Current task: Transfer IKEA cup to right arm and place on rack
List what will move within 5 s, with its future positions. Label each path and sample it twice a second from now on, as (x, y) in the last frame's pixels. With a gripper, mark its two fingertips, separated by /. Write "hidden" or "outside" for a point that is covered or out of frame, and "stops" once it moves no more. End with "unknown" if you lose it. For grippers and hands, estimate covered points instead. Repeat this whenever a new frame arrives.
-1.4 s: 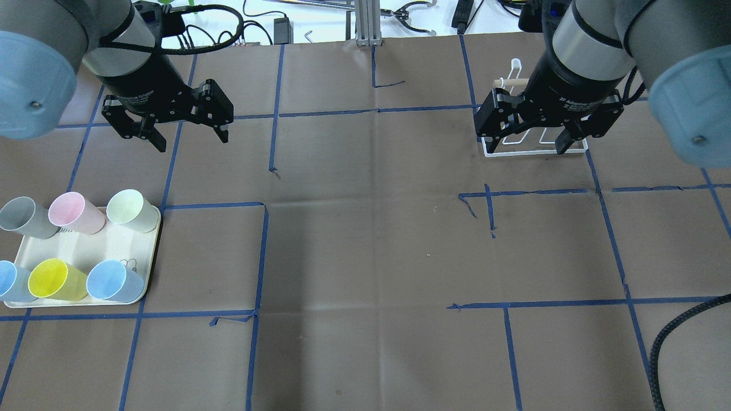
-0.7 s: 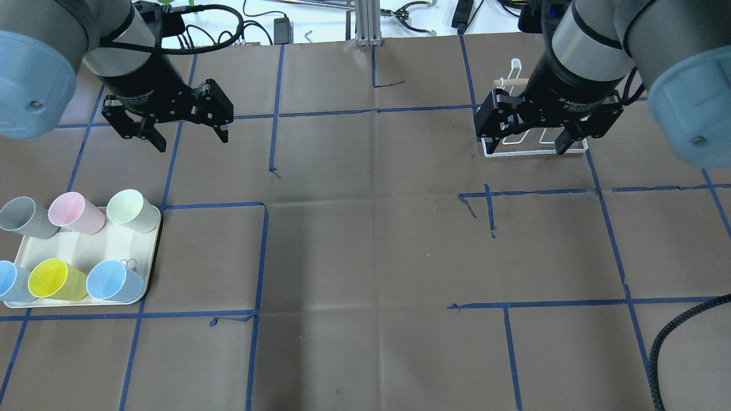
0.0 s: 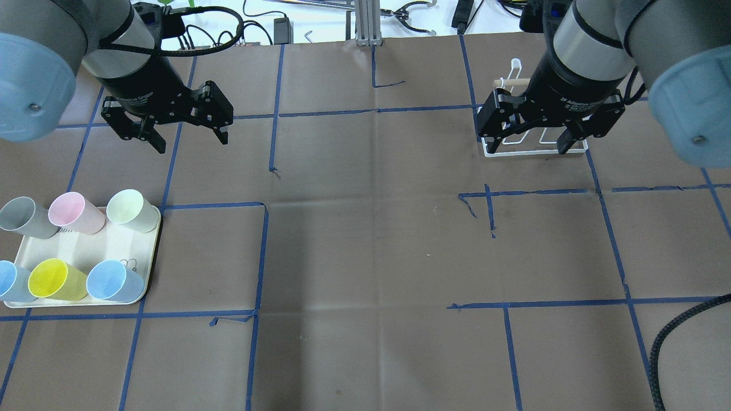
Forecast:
pale white cup: (132, 211) (132, 211) (132, 211) (132, 211) (132, 211) (132, 211) (132, 211) (132, 211) (131, 211) (99, 197) (87, 150)
robot's left gripper: (166, 149)/(222, 141) (140, 157)/(196, 151) (79, 187)/(133, 182) (50, 185)/(102, 185) (70, 187)/(118, 187) (108, 201)/(151, 201) (126, 212)/(166, 213) (125, 215)/(164, 215) (132, 214)/(148, 215) (116, 194)/(117, 194) (89, 144)/(91, 144)
robot's right gripper: (492, 148)/(555, 150) (492, 148)/(555, 149) (491, 148)/(555, 149) (488, 146)/(551, 147) (466, 130)/(523, 132) (427, 113)/(476, 123) (405, 91)/(448, 115) (404, 79)/(437, 118) (409, 80)/(433, 125) (415, 83)/(429, 132) (416, 87)/(429, 136)

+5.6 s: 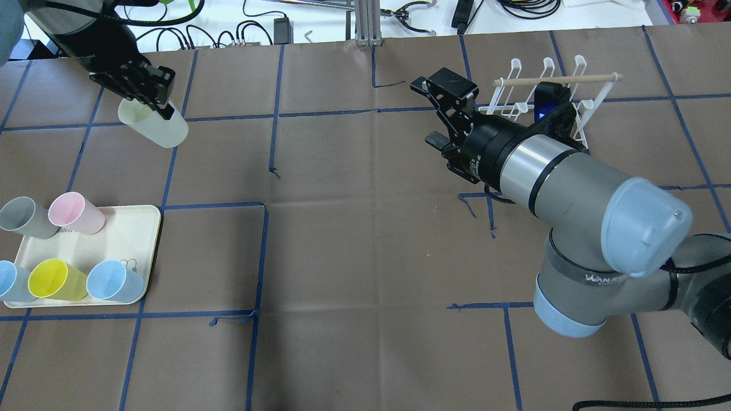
pale white cup: (154, 123) (235, 88) (268, 95) (292, 108) (322, 119) (335, 121) stops
robot's left gripper: (168, 115)/(169, 115) (245, 85)/(246, 85) (292, 96)/(293, 96) (310, 129)/(311, 130) (336, 136)/(337, 137) (340, 137)/(341, 138) stops
robot's right gripper: (416, 84)/(429, 134) (416, 86)/(429, 135) (413, 89)/(427, 137) (412, 91)/(426, 139) (408, 106)/(423, 153) (389, 120)/(399, 171) (377, 110)/(385, 163) (362, 98)/(370, 150) (349, 95)/(358, 147) (344, 90)/(352, 143) (337, 96)/(347, 147)

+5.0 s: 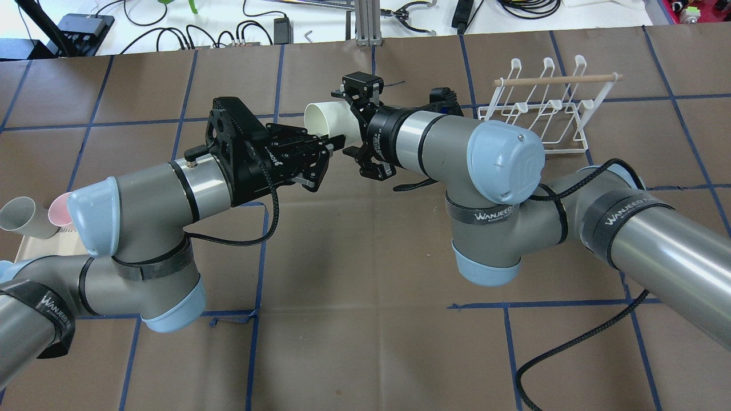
pale white cup: (338, 122) (337, 122) (336, 123) (335, 123) (333, 118) (347, 103) hidden hidden hidden hidden hidden
robot's left gripper: (343, 139)/(344, 140) (343, 139)/(344, 139) (342, 138)/(343, 139) (333, 130)/(349, 145) (304, 118)/(337, 143) (248, 99)/(283, 119) (208, 86)/(247, 91) (182, 119)/(230, 111) (162, 157)/(219, 149) (154, 162)/(213, 154) (124, 184)/(183, 179)
robot's right gripper: (337, 95)/(347, 147) (335, 100)/(343, 143) (334, 101)/(341, 140) (334, 100)/(341, 139) (332, 95)/(340, 134) (340, 84)/(347, 123) (392, 44)/(401, 81) (452, 18)/(472, 45) outside/(527, 2) outside (513, 15)/(546, 16)

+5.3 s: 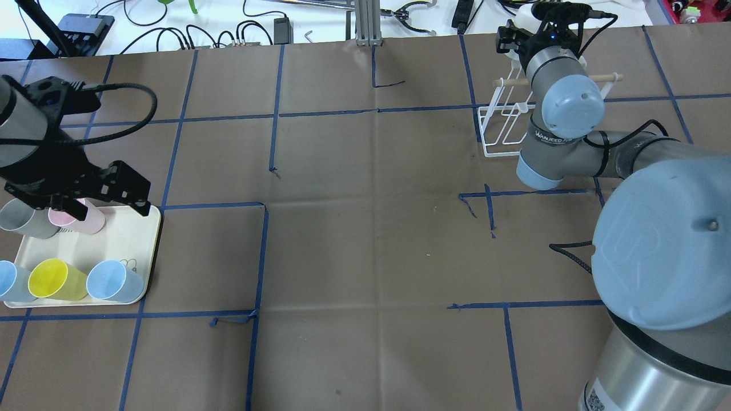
pale white cup: (517, 57) (512, 70) (506, 83) (510, 81) stops
light blue cup: (114, 281) (114, 281) (114, 281) (114, 281) (114, 281) (112, 283) (109, 284) (86, 243) (68, 191) (130, 137) (192, 83)
robot's left gripper: (89, 214)/(147, 210) (35, 246)/(90, 243) (49, 259)/(99, 258) (85, 273)/(131, 272) (102, 279)/(145, 278) (105, 286)/(138, 286) (123, 286)/(126, 286) (105, 256)/(107, 256) (78, 190)/(79, 190) (124, 124)/(126, 124) (210, 71)/(211, 70)
robot's right gripper: (511, 23)/(544, 25) (508, 39)/(540, 40) (502, 45)/(545, 47) (503, 37)/(546, 39) (502, 3)/(550, 4) outside outside/(490, 10) (421, 3)/(452, 35) (414, 38)/(429, 82) (415, 45)/(428, 91) (415, 51)/(428, 96)

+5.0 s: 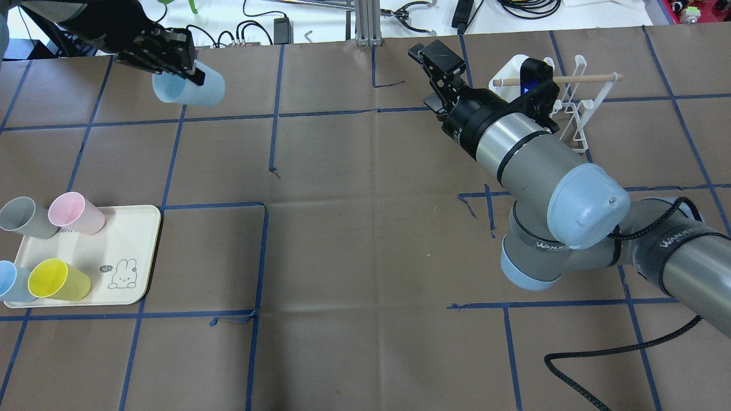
light blue cup: (190, 85) (243, 50) (305, 70) (345, 97) (356, 108) stops
robot's left gripper: (208, 73)/(209, 72) (266, 48)/(267, 48) (313, 80)/(314, 81) (354, 113)/(356, 114) (364, 126)/(365, 126) stops
robot's right gripper: (415, 51)/(428, 96) (415, 51)/(428, 96) (416, 49)/(427, 95) (420, 46)/(425, 96) (414, 65)/(419, 116) (398, 77)/(405, 127) (377, 74)/(387, 125) (366, 72)/(377, 123) (357, 72)/(369, 122) (357, 77)/(369, 126) (356, 81)/(365, 119)

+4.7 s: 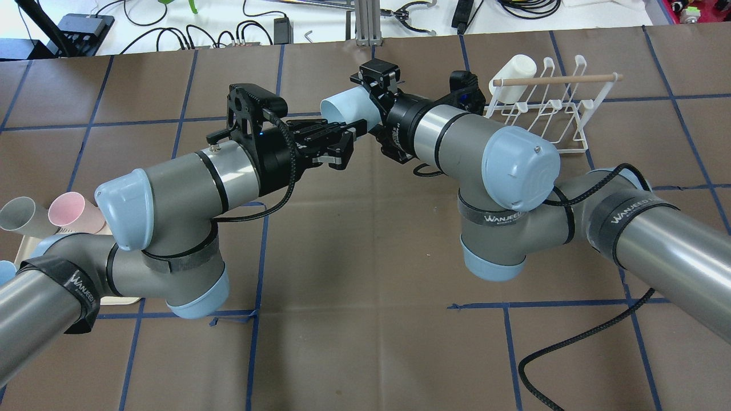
light blue cup: (354, 108) (354, 108) (351, 110) (349, 111) (352, 107) (368, 94) (425, 69) (502, 48) (570, 27) (596, 27) (597, 37)
robot's left gripper: (364, 125)/(365, 125) (364, 124)/(365, 125) (361, 122)/(366, 124) (336, 114)/(373, 127) (298, 102)/(337, 111) (254, 95)/(292, 94) (210, 102)/(254, 91) (180, 144)/(232, 134) (159, 164)/(217, 157) stops
robot's right gripper: (356, 78)/(368, 124) (355, 82)/(364, 116) (352, 82)/(361, 116) (350, 83)/(359, 116) (351, 82)/(361, 114) (369, 60)/(379, 93) (422, 34)/(436, 62) (504, 12)/(526, 32) outside outside (586, 9)/(617, 5)

